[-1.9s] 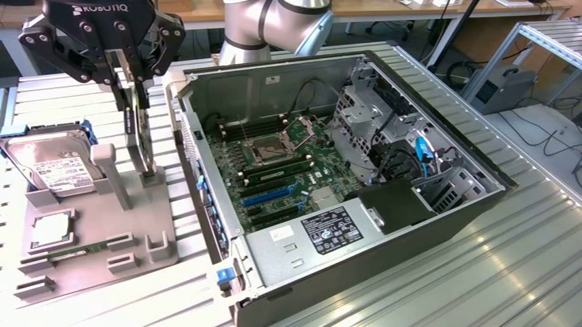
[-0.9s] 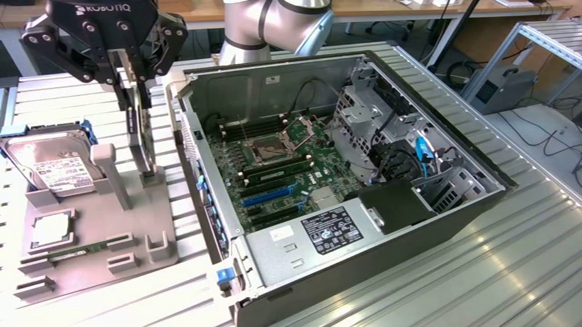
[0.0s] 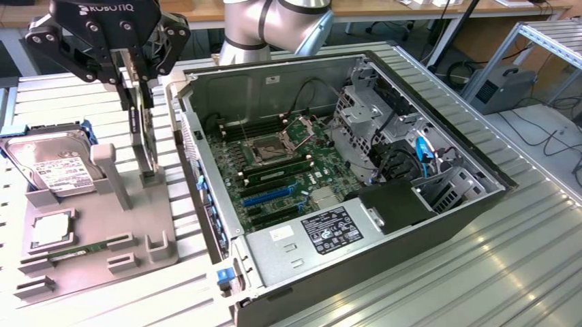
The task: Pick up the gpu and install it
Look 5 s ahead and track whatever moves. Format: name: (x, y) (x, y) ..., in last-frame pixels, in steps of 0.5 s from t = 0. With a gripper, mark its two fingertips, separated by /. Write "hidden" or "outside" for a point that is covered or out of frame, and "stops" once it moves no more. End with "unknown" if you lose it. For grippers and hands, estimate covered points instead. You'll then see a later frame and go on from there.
graphics card: (141, 117) (143, 117) (145, 117) (147, 116) (150, 116) (152, 115) (154, 114) (156, 114) (158, 113) stops
gripper: (147, 104)/(131, 106) (149, 103)/(133, 105) (152, 103)/(136, 105) (154, 103)/(138, 105) (156, 103)/(141, 104) (159, 102)/(143, 104) (160, 102)/(145, 104) (162, 102)/(147, 104) (164, 102)/(148, 104) stops

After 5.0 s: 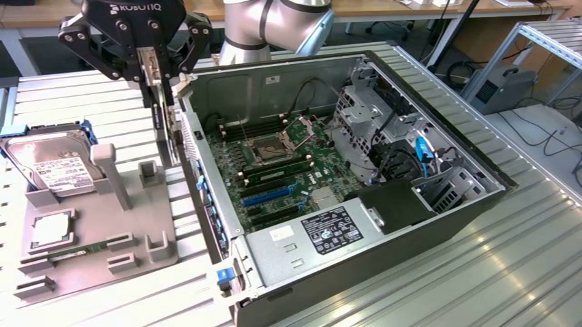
graphics card: (162, 113) (164, 112) (166, 112) (168, 112) (171, 111) (173, 111) (177, 110) (180, 110) (182, 109) (184, 109) (188, 108)
gripper: (168, 101)/(153, 103) (170, 101)/(155, 103) (172, 101)/(157, 103) (175, 100)/(160, 102) (177, 100)/(162, 102) (180, 100)/(165, 101) (183, 99)/(168, 101) (185, 99)/(171, 101) (188, 99)/(173, 101) (190, 99)/(175, 100) (194, 98)/(179, 100)

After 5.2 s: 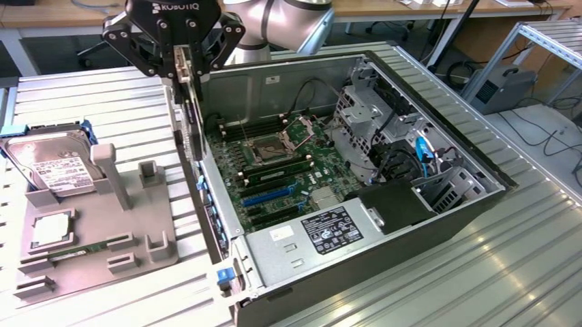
graphics card: (190, 108) (197, 107) (201, 107) (203, 106) (205, 106) (208, 106) (210, 106) (213, 106) (215, 106) stops
gripper: (196, 98)/(182, 99) (204, 97)/(190, 99) (206, 97)/(191, 99) (207, 97)/(193, 99) (210, 97)/(196, 98) (211, 97)/(197, 99) (214, 97)/(200, 99) (216, 97)/(202, 99) (218, 97)/(204, 98) stops

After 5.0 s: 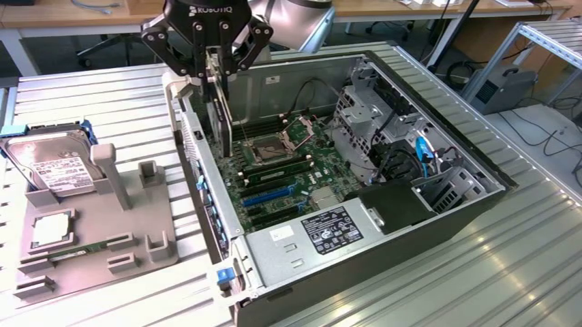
graphics card: (219, 106) (222, 107) (224, 107) (227, 107) (230, 108) (233, 108) (236, 108) (238, 109) (241, 110) stops
gripper: (222, 97)/(208, 98) (224, 97)/(211, 99) (227, 97)/(214, 99) (229, 98)/(216, 99) (232, 98)/(219, 100) (235, 98)/(222, 100) (237, 99)/(224, 101) (240, 100)/(227, 101) (242, 100)/(229, 102) stops

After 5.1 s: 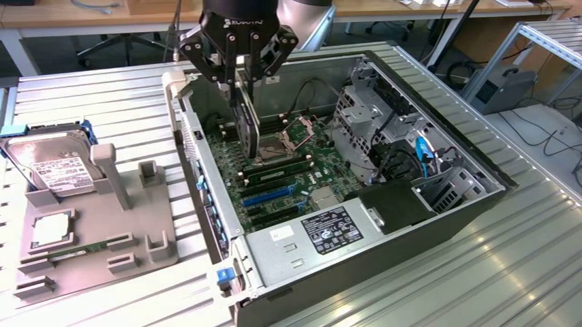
graphics card: (246, 112) (247, 112) (249, 112) (251, 113) (253, 114) (255, 115) (256, 116) (258, 116) stops
gripper: (246, 101)/(234, 103) (248, 101)/(235, 103) (249, 102)/(237, 103) (251, 102)/(239, 104) (253, 103)/(241, 104) (254, 103)/(242, 105) (256, 103)/(244, 105) (258, 104)/(246, 106) stops

